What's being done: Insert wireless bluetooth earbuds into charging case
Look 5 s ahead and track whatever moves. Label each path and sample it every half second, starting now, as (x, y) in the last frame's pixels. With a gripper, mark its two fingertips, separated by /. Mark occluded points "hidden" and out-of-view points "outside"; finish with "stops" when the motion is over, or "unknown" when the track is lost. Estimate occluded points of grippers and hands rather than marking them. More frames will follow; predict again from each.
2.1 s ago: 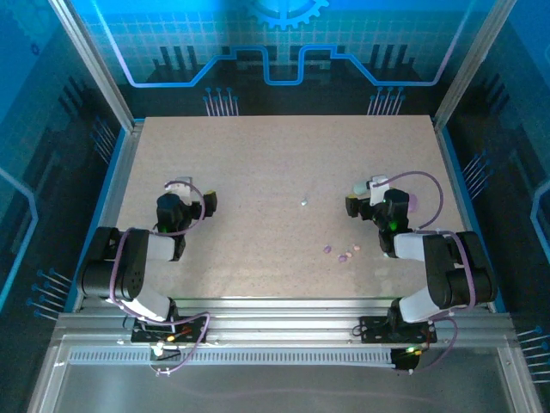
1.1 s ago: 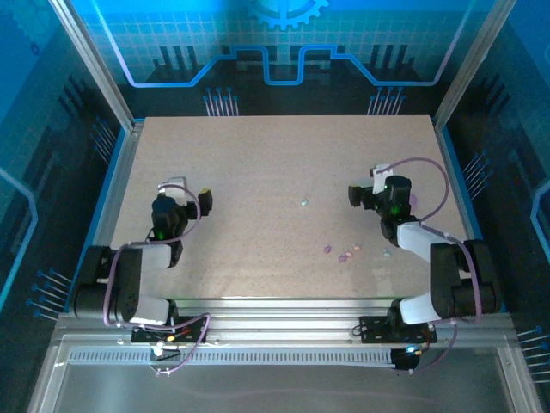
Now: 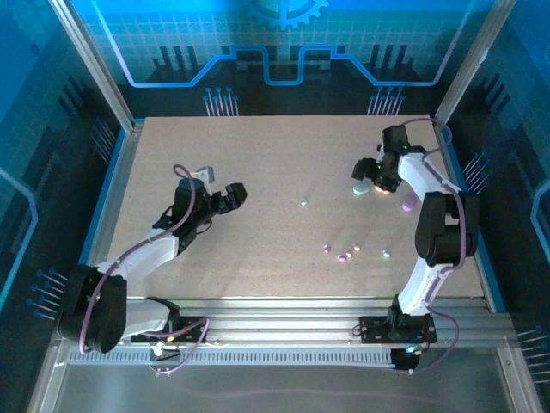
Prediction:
mint green charging case: (362, 188) (362, 188) (358, 189) (348, 191) (343, 192) (339, 193) (336, 193) (330, 192) (318, 191) (306, 190) (300, 189)
robot's left gripper: (218, 192)/(242, 186) (229, 190)/(254, 187) (228, 191)/(253, 189) (228, 191)/(253, 188) (227, 189)/(253, 187) (226, 188)/(252, 186) (227, 188)/(252, 186) (227, 186)/(252, 183) (258, 175)/(275, 172) (283, 186)/(299, 187) (288, 186)/(302, 187)
robot's right gripper: (359, 174)/(380, 183) (348, 170)/(369, 175) (345, 183)/(366, 186) (332, 190)/(353, 194) (334, 190)/(354, 186) (332, 193)/(347, 188) (332, 193)/(347, 189) (333, 192)/(343, 189) (308, 180)/(317, 171) (298, 189)/(305, 177) (299, 191)/(305, 179)

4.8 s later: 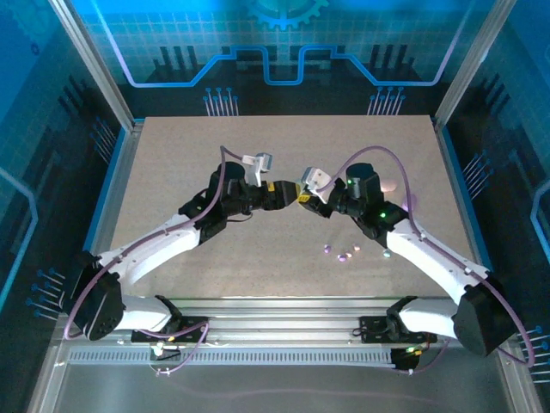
mint green charging case: (299, 190) (300, 189) (298, 183) (297, 179) (295, 176) (293, 181) (292, 187) stops
robot's left gripper: (286, 186)/(300, 187) (295, 184)/(304, 184) (290, 179)/(295, 178) (292, 172)/(295, 170) (291, 172)/(294, 170) (288, 174)/(297, 171) (282, 184)/(291, 206) (284, 187)/(291, 206) stops
robot's right gripper: (299, 191)/(306, 179) (297, 192)/(303, 181) (300, 190)/(313, 171) (300, 189)/(308, 172) (297, 183)/(304, 168) (296, 181)/(300, 169) (296, 192)/(297, 181) stops

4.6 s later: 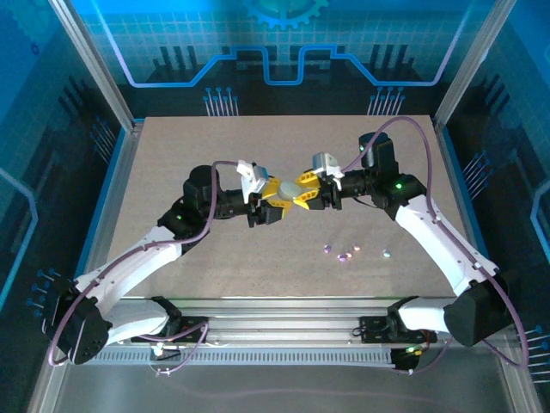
robot's left gripper: (287, 186)/(292, 202) (287, 187)/(292, 202) (288, 191)/(291, 202) (288, 189)/(291, 199) (288, 188)/(291, 198) (287, 188)/(291, 198) (290, 193)/(293, 203) (290, 193)/(293, 204) (291, 190)/(297, 210) (295, 191)/(301, 212) (295, 193)/(300, 209)
robot's right gripper: (296, 194)/(296, 183) (296, 194)/(296, 184) (296, 197)/(296, 183) (296, 195)/(297, 181) (296, 194)/(298, 179) (297, 192)/(299, 176) (299, 183)/(302, 169) (297, 183)/(298, 177) stops

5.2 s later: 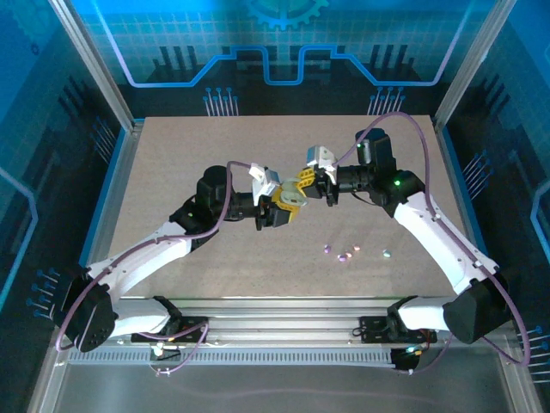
mint green charging case: (293, 193) (293, 193) (288, 191) (278, 185) stops
mint green earbud: (387, 253) (387, 253) (387, 253) (387, 253) (387, 253) (385, 252) (379, 249) (375, 248) (370, 247) stops
robot's left gripper: (296, 195)/(300, 207) (296, 194)/(299, 206) (290, 192)/(295, 203) (282, 186)/(287, 196) stops
robot's right gripper: (295, 181)/(295, 179) (298, 179)/(302, 166) (309, 164)/(319, 152) (372, 224)/(384, 235) (383, 240)/(393, 254) (381, 240)/(391, 254) (376, 233)/(385, 245) (372, 235)/(379, 243) (362, 231)/(370, 238) (363, 232)/(373, 240) (361, 237)/(369, 243)

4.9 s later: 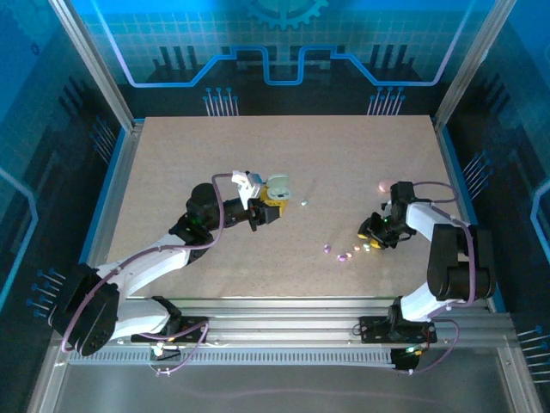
mint green earbud: (367, 247) (362, 256) (362, 256) (360, 259) (357, 258) (355, 257) (347, 253) (340, 253) stops
pink earbud: (349, 254) (349, 254) (349, 254) (349, 254) (349, 254) (348, 254) (342, 253) (336, 254) stops
robot's right gripper: (362, 234)/(370, 241) (356, 243)/(364, 249) (361, 242)/(370, 249) (355, 251)/(363, 258) (356, 250)/(366, 256) (354, 251)/(361, 256) (344, 245)/(352, 250) (336, 246)/(344, 250) (332, 238)/(340, 241) (335, 244)/(344, 246) (334, 247)/(343, 249)

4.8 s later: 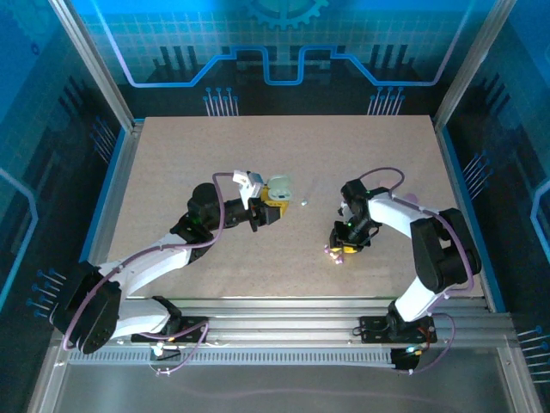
mint green charging case: (279, 188) (279, 188) (279, 188) (279, 188) (277, 187) (275, 186) (275, 186) (275, 187) (273, 185) (272, 184) (265, 180)
mint green earbud: (339, 252) (339, 252) (339, 252) (339, 253) (334, 237) (328, 229) (320, 230) (313, 231) (314, 231) (316, 232) (306, 216)
robot's left gripper: (283, 191)/(288, 200) (282, 191)/(288, 201) (282, 192)/(288, 201) (282, 192)/(288, 201) (281, 189)/(286, 199) (278, 188)/(284, 198) (278, 188)/(284, 198) (278, 188)/(284, 198) (276, 186)/(282, 196) stops
robot's right gripper: (334, 247)/(344, 249) (336, 244)/(344, 245) (335, 247)/(344, 249) (339, 247)/(345, 248) (328, 226)/(334, 227) (322, 223)/(331, 224) (312, 227)/(321, 229) (307, 222)/(317, 222) (309, 226)/(317, 226) (310, 228)/(317, 227) (302, 215)/(306, 216)

